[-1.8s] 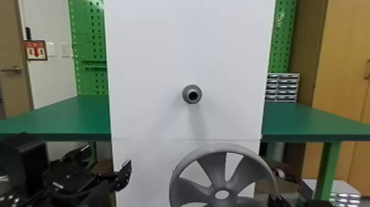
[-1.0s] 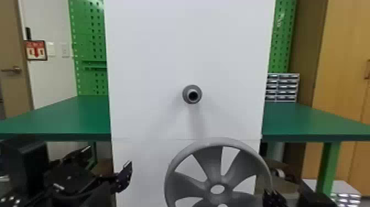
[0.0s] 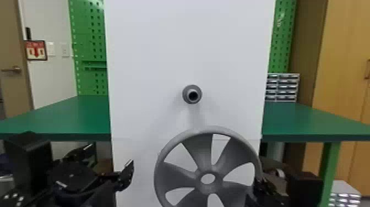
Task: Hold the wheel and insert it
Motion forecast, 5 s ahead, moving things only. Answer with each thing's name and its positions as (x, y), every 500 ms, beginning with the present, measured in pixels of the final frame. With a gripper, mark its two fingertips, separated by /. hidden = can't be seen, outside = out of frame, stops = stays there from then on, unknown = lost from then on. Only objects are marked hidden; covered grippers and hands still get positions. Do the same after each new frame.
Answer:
gray five-spoke wheel: (208, 178) (207, 169) (204, 160) (199, 152) (195, 145) (193, 137) (194, 126) (195, 118) (198, 111) (199, 106) (195, 99)
robot's left gripper: (100, 146)/(136, 161) (100, 147)/(136, 161) (101, 147)/(137, 162) (101, 147)/(137, 162) (103, 147)/(139, 162) (105, 148)/(141, 163) (105, 148)/(141, 164) (107, 149)/(143, 165) (108, 149)/(143, 165) (110, 150)/(145, 166) (111, 150)/(146, 167)
robot's right gripper: (255, 178)/(258, 178) (254, 169)/(256, 169) (252, 159)/(254, 159) (247, 152)/(249, 152) (243, 144)/(245, 144) (241, 136)/(243, 136) (243, 127)/(245, 127) (244, 118)/(246, 118) (248, 111)/(250, 111) (249, 108)/(252, 108) (246, 101)/(248, 101)

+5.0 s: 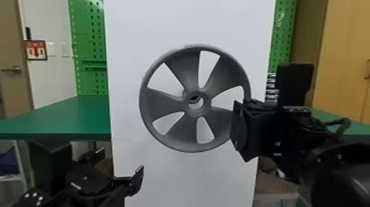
gray five-spoke wheel: (195, 99) (192, 93) (193, 92) (193, 92) (192, 92) (192, 92) (194, 93) (195, 91) (200, 90) (200, 91) (200, 93)
robot's right gripper: (246, 101)/(248, 101) (243, 94)/(245, 94) (244, 92)/(246, 92) (244, 91)/(246, 91) (240, 91)/(243, 91) (240, 91)/(243, 91) (242, 92)/(244, 92) (242, 90)/(244, 90) (246, 89)/(248, 89) (245, 89)/(247, 89) (243, 94)/(246, 94)

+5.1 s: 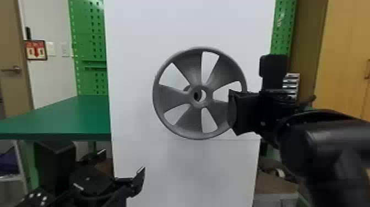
robot's right gripper: (243, 94)/(245, 94) (239, 94)/(241, 94) (236, 95)/(238, 94) (235, 93)/(237, 93) (236, 91)/(238, 91) (233, 89)/(235, 88) (231, 88)/(234, 88) (237, 89)/(239, 88) (241, 91)/(243, 91) (240, 90)/(242, 90) (233, 91)/(249, 89)

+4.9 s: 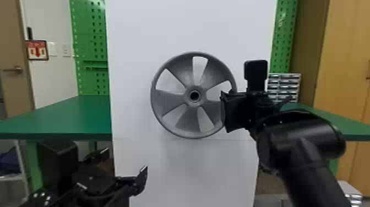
robot's left gripper: (115, 150)/(150, 167) (115, 151)/(149, 168) (113, 152)/(147, 168) (104, 150)/(139, 165) (97, 147)/(132, 161) (93, 141)/(129, 155) (89, 142)/(126, 156) (89, 142)/(125, 156) (94, 148)/(129, 162) (94, 151)/(129, 165) (95, 152)/(130, 166)
robot's right gripper: (235, 90)/(247, 89) (228, 91)/(255, 89) (225, 91)/(252, 90) (225, 103)/(253, 102) (230, 125)/(259, 125) (237, 146)/(266, 146) (250, 168)/(280, 169) (250, 191)/(280, 192) outside stops

